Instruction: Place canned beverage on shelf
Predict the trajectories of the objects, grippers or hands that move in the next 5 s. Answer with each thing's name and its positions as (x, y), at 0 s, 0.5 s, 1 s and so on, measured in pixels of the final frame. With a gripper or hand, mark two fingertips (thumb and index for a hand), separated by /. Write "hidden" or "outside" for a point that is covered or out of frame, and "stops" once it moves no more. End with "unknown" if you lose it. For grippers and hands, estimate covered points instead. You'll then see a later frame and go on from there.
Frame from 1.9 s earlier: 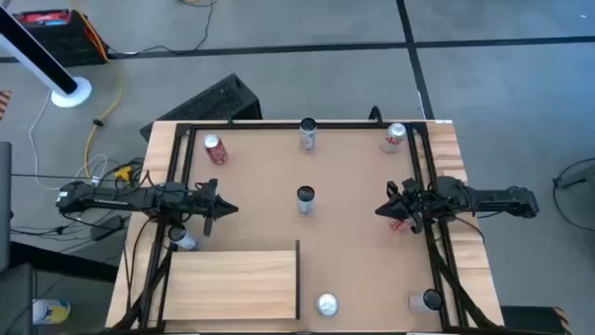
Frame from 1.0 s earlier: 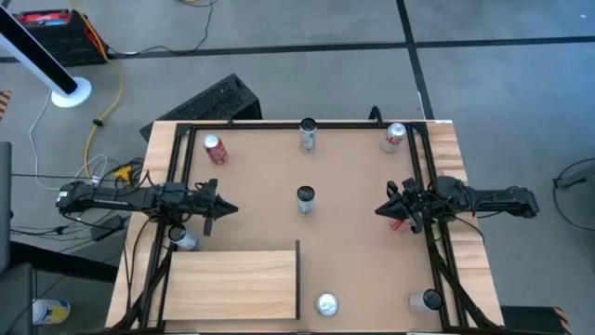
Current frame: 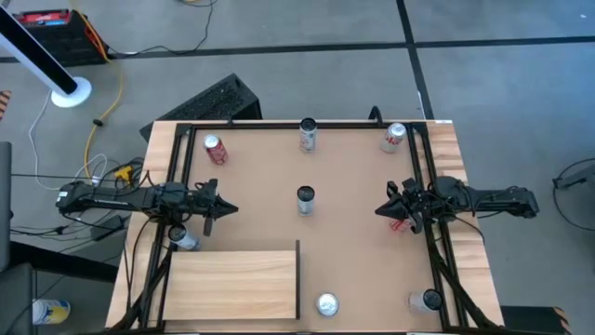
robot's left gripper: (238, 210)/(238, 210) (239, 203)/(239, 203) (238, 188)/(238, 188) (228, 199)/(228, 199) (195, 220)/(195, 220) (192, 232)/(192, 234) (185, 218)/(188, 235) (179, 219)/(182, 239) (178, 222)/(180, 243) stops
robot's right gripper: (375, 213)/(375, 212) (375, 211)/(375, 210) (375, 192)/(375, 192) (381, 200)/(380, 199) (361, 218)/(361, 217) (329, 213)/(329, 212) stops

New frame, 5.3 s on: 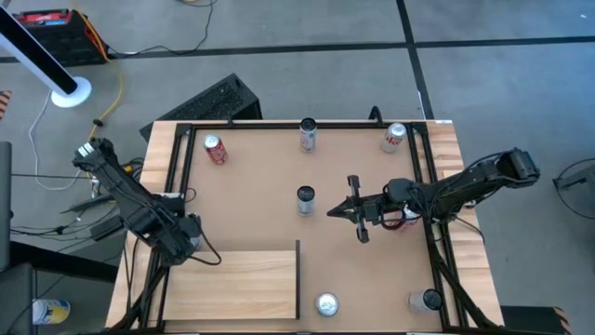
silver can with black lid: (185, 237) (186, 238) (225, 231) (255, 245) (266, 253) (273, 259) stops
robot's left gripper: (182, 226)/(182, 247) (182, 229)/(182, 245) (215, 212)/(219, 228) (250, 229)/(250, 246) (263, 237)/(265, 254) (268, 243)/(269, 260) (271, 241)/(272, 264) (270, 245)/(271, 268) (269, 246)/(272, 268) (269, 235)/(273, 257) (270, 200)/(273, 224)
robot's right gripper: (327, 215)/(327, 214) (327, 215)/(327, 214) (327, 214)/(327, 213) (329, 218)/(329, 217) (334, 238)/(333, 237) (332, 233)/(332, 232) stops

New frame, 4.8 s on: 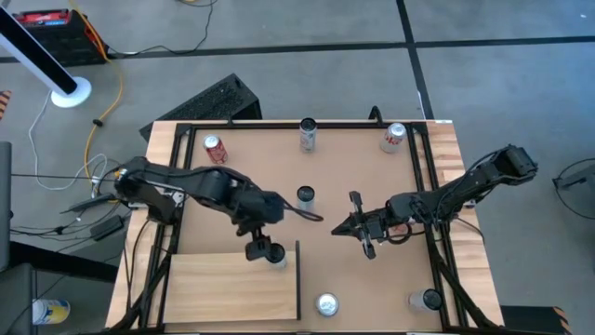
silver can with black lid: (306, 200) (306, 200) (306, 200) (306, 200) (306, 200) (306, 200) (288, 185) (240, 187) (236, 198) stops
robot's left gripper: (266, 222)/(270, 244) (300, 181)/(302, 204) (312, 172)/(311, 193) (314, 184)/(310, 204) (315, 185)/(312, 204) (313, 187)/(310, 204) (293, 167)/(294, 183) (229, 166)/(241, 174) (227, 178)/(239, 185) (227, 176)/(245, 187) (244, 170)/(251, 193)
robot's right gripper: (332, 234)/(332, 233) (330, 228)/(330, 227) (328, 220)/(328, 219) stops

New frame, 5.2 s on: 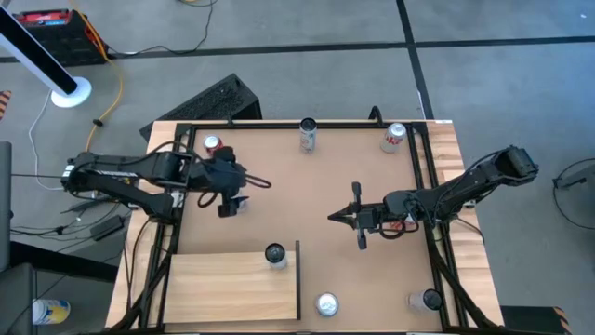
silver can with black lid: (237, 199) (237, 199) (237, 199) (237, 199) (238, 216) (238, 237) (239, 258) hidden hidden hidden hidden
human hand: outside outside outside outside outside outside outside outside outside (137, 12)/(145, 17) (89, 64)/(102, 68)
robot's left gripper: (248, 171)/(249, 196) (239, 177)/(240, 200) (235, 179)/(235, 201) (235, 181)/(236, 203) (234, 181)/(235, 202) (236, 183)/(237, 199) (233, 234)/(232, 252) (261, 288)/(257, 309) (273, 271)/(270, 291) (277, 275)/(275, 295) (277, 282)/(275, 303)

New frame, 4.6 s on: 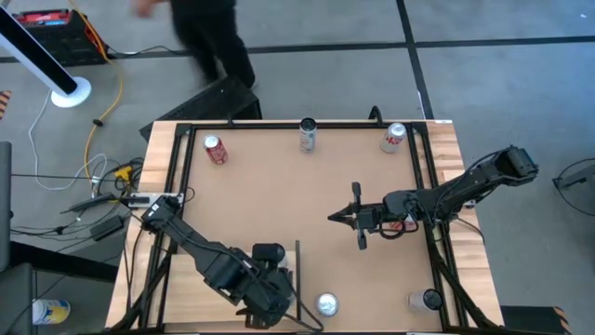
human hand: (137, 12)/(145, 17) (71, 83)/(86, 87) outside outside outside outside outside outside outside outside outside

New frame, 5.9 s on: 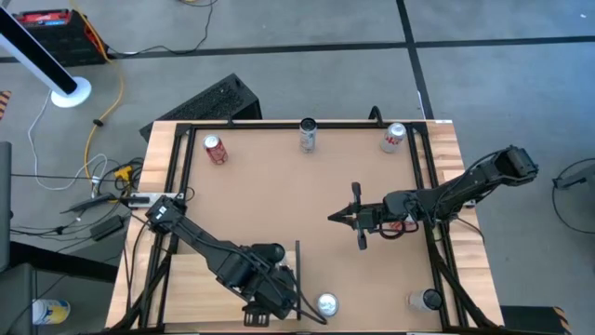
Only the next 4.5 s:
robot's left gripper: (270, 276)/(267, 300) (265, 275)/(263, 298) (258, 278)/(256, 302) (255, 288)/(253, 300) (256, 291)/(256, 291) (259, 291)/(259, 291) (261, 296)/(261, 296) (258, 295)/(258, 295) (260, 262)/(260, 262) (214, 179)/(214, 179)
robot's right gripper: (328, 219)/(328, 218) (328, 219)/(328, 218) (328, 219)/(328, 218) (328, 219)/(328, 218) (328, 219)/(328, 218) (328, 219)/(328, 218) (328, 219)/(328, 218) (328, 219)/(328, 218) (328, 218)/(328, 217) (321, 197)/(321, 196)

